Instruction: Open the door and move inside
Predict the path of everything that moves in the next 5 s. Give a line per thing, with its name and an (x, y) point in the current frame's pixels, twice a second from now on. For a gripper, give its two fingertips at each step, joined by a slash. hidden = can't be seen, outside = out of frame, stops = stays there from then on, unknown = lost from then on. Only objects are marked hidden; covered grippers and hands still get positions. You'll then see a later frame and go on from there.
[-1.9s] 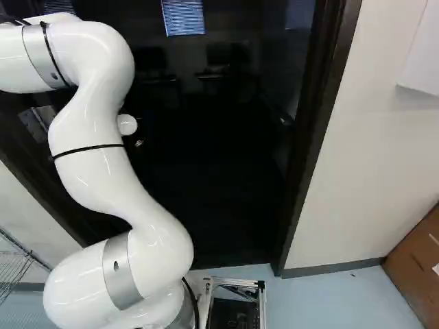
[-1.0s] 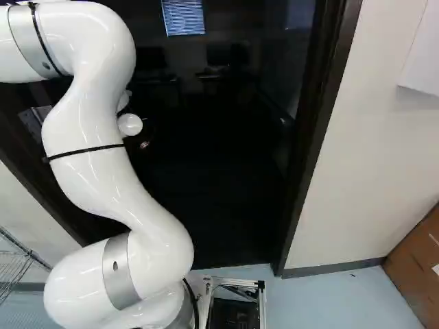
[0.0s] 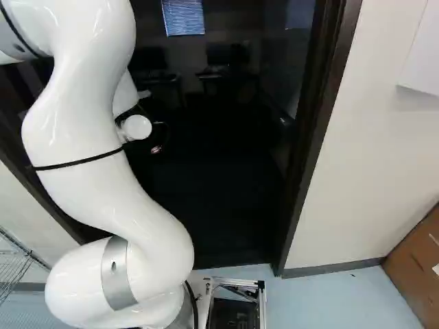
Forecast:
black robot gripper: (141, 106)/(172, 106) (146, 108)/(179, 108) (152, 110)/(185, 110) (156, 113)/(191, 113) (160, 116)/(196, 116) (167, 123)/(204, 123) (172, 132)/(211, 132) (175, 140)/(215, 140) stops

